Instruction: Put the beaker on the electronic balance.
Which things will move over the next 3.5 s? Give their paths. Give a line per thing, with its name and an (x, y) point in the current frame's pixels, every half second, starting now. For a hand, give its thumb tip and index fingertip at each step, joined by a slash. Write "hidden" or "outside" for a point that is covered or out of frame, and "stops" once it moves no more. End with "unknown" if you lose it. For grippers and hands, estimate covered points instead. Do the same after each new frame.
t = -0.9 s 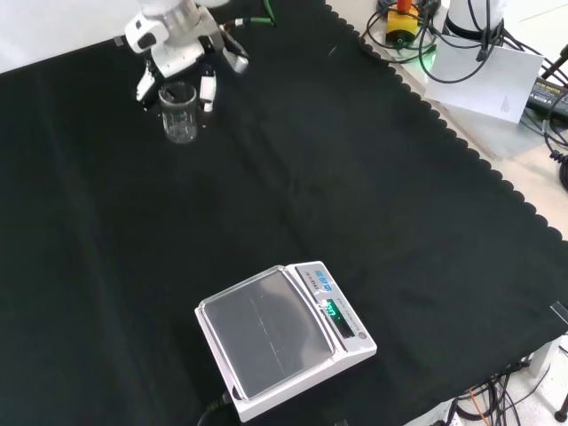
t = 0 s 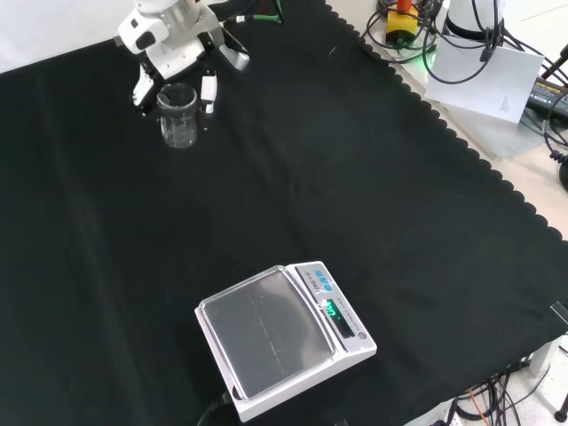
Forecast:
clear glass beaker: (177, 115) (192, 171) (231, 228) (256, 257) (266, 278) (269, 286) (271, 290) (273, 293)
white robot hand: (203, 122)/(155, 115) (220, 174)/(169, 172) (260, 227)/(209, 236) (284, 253)/(236, 271) (293, 272)/(246, 294) (296, 280)/(250, 302) (299, 284)/(253, 307) (301, 288)/(255, 311)

